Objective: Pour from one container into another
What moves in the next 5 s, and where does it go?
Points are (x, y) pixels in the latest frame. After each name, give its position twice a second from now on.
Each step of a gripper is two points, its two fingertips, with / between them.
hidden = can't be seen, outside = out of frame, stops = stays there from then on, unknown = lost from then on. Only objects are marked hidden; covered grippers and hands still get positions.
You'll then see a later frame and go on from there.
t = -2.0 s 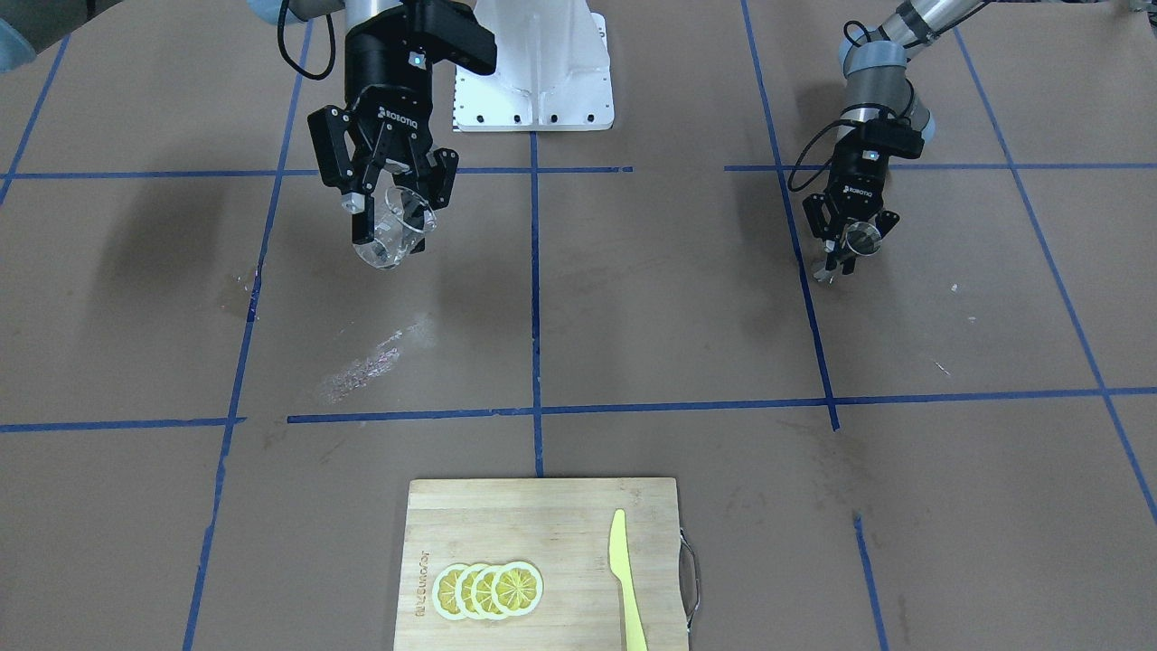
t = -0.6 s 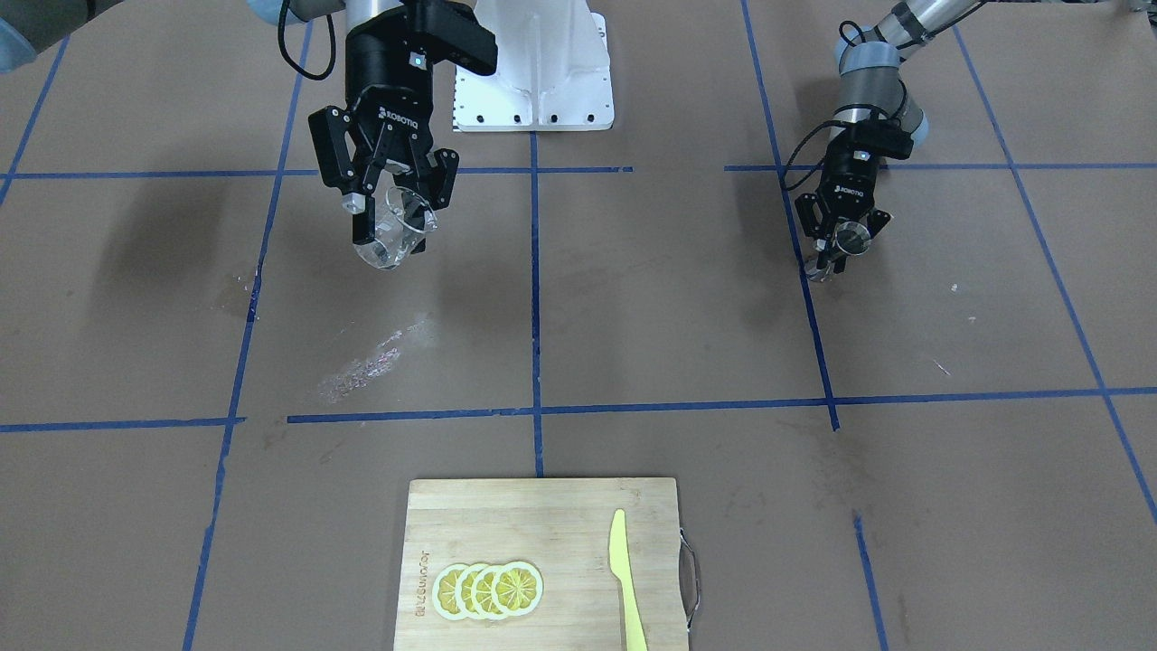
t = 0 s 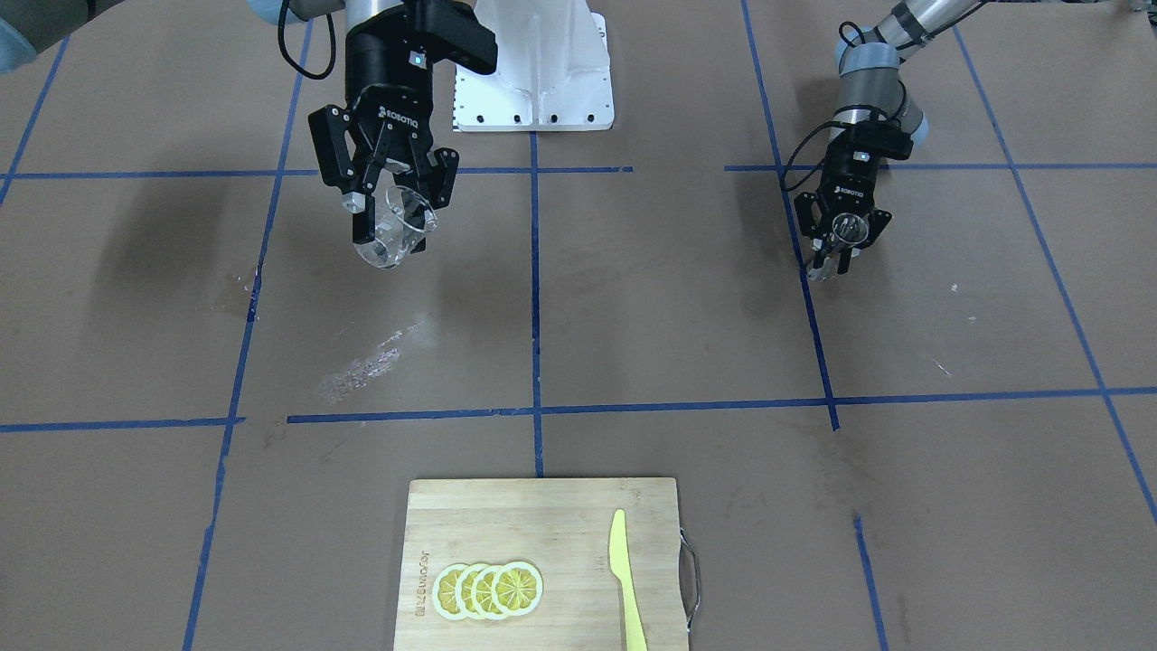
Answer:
robot's left gripper: (841, 273)/(819, 268) (848, 272)/(816, 265) (871, 261)/(813, 247) (880, 242)/(819, 225) (889, 223)/(824, 201) (930, 259)/(858, 234) (1026, 304)/(948, 275) outside/(1119, 273) outside outside outside

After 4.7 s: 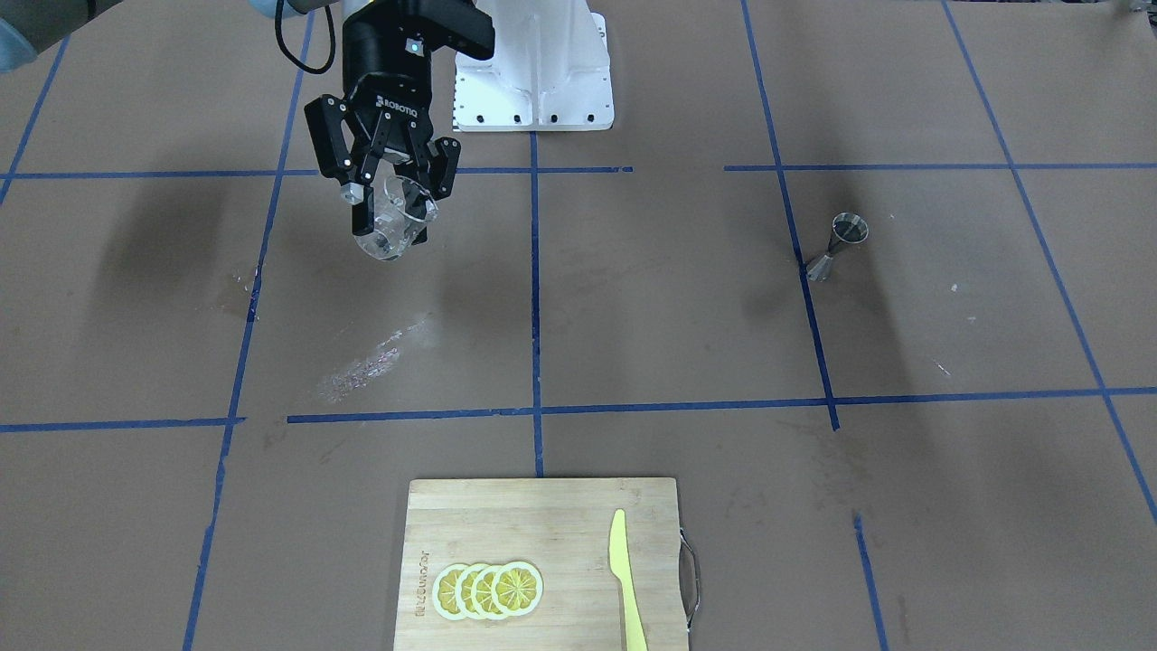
clear glass cup: (394, 221) (383, 219) (373, 217) (356, 215) (306, 213) (276, 213) (272, 217) (265, 223) (254, 234) (226, 258) (220, 270)
robot's right gripper: (412, 257)/(366, 251) (414, 255)/(367, 248) (417, 254)/(369, 249) (379, 251)/(327, 248) (321, 246)/(266, 243) (306, 249)/(257, 248) (296, 245)/(252, 242) (290, 253)/(249, 249) (273, 263)/(233, 260) (240, 281)/(203, 281) (241, 289)/(204, 288)

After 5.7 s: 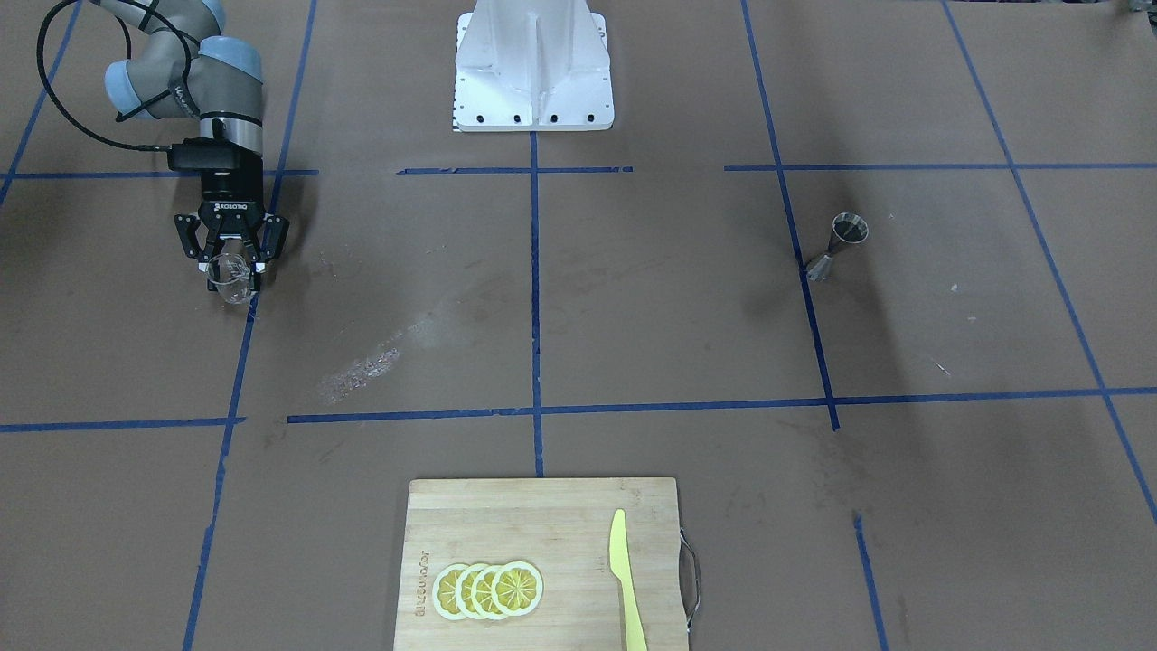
robot's right gripper: (254, 293)/(218, 293) (257, 294)/(222, 294) (267, 290)/(219, 290) (277, 284)/(211, 285) (278, 283)/(212, 284) (283, 283)/(217, 284) (285, 286)/(219, 287) (276, 286)/(209, 286) (265, 272)/(193, 274) (210, 306)/(130, 312) (46, 316)/outside

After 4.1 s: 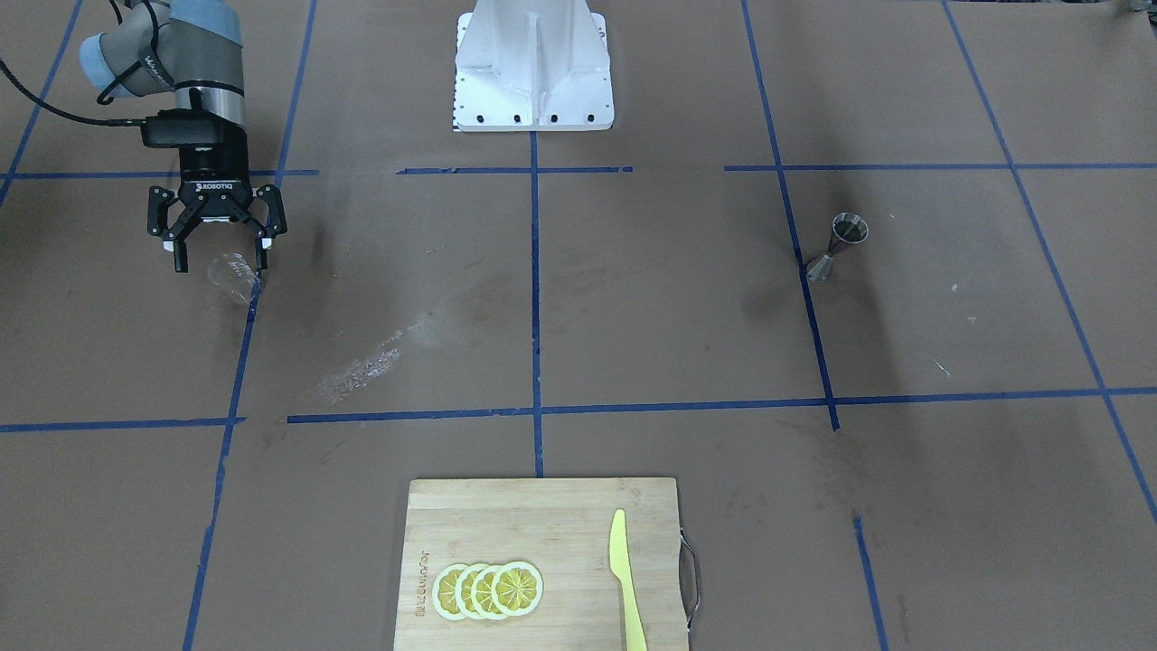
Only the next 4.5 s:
robot's right gripper: (259, 275)/(185, 278) (182, 315)/(99, 323) outside outside outside outside outside stops

